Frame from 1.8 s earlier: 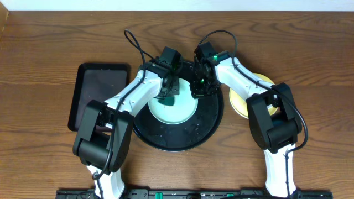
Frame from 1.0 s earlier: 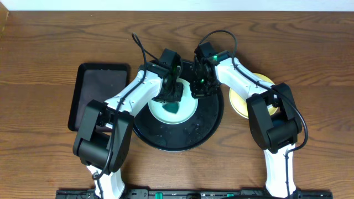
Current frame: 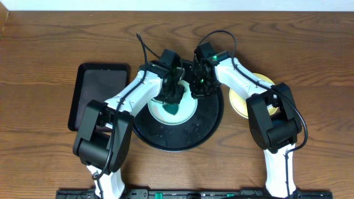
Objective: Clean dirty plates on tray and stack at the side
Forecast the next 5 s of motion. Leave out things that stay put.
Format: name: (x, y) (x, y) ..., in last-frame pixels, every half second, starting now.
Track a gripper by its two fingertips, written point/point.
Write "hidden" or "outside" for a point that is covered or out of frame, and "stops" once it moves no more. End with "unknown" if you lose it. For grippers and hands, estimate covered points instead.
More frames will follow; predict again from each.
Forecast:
pale green plate: (173, 102) (173, 102) (173, 102) (173, 102) (173, 102) (174, 99) (176, 96) (181, 88) (188, 78) (190, 71) (187, 87)
green and yellow sponge: (171, 106) (158, 104) (168, 110) (161, 102) (166, 106) (143, 100) (120, 94) (111, 92) stops
robot's left gripper: (174, 99)/(175, 100) (158, 97)/(159, 97) (176, 101)/(178, 101) (158, 94)/(159, 94) (170, 99)/(172, 99) (120, 84)/(121, 84) (106, 81)/(107, 81) stops
robot's right gripper: (195, 97)/(195, 97) (195, 97)/(195, 97) (195, 97)/(195, 97) (195, 97)/(195, 97) (195, 97)/(195, 97) (195, 98)/(195, 98) (202, 85)/(202, 85) (202, 84)/(202, 84) (205, 73)/(205, 73) (206, 70)/(206, 70) (210, 79)/(210, 79)

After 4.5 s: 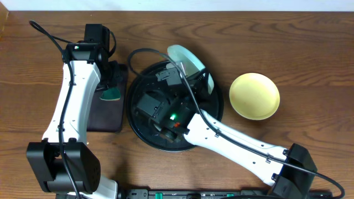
pale green plate: (190, 71) (187, 87) (212, 90) (248, 88) (255, 95) stops
green and yellow sponge: (111, 92) (111, 92) (111, 92) (111, 92) (111, 92) (110, 96) (110, 100) (110, 96) stops
robot's left gripper: (107, 84)/(108, 83) (107, 84)/(108, 83) (107, 84)/(108, 83) (107, 84)/(108, 83) (107, 84)/(108, 83) (105, 82)/(106, 82) (109, 96)/(110, 96) (92, 83)/(112, 80) (75, 71)/(99, 66) stops
robot's right gripper: (206, 70)/(206, 70) (210, 79)/(210, 79) (240, 76)/(240, 76) (279, 91)/(279, 91) (278, 103)/(281, 104) (256, 81)/(282, 87) (250, 77)/(278, 81) (250, 78)/(278, 82) (270, 78)/(304, 80) (286, 95)/(325, 97) (285, 90)/(326, 90)

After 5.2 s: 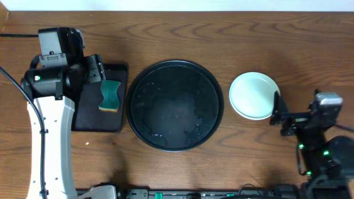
robot's left gripper: (75, 71)/(99, 66) (75, 71)/(99, 66) (75, 71)/(99, 66) (75, 71)/(99, 66) (75, 71)/(99, 66) (74, 71)/(99, 66) (81, 78)/(105, 75) (92, 110)/(115, 108) (95, 113)/(117, 112) stops
robot's right gripper: (275, 93)/(312, 91) (258, 110)/(290, 105) (255, 113)/(286, 109) (254, 115)/(283, 111) stops

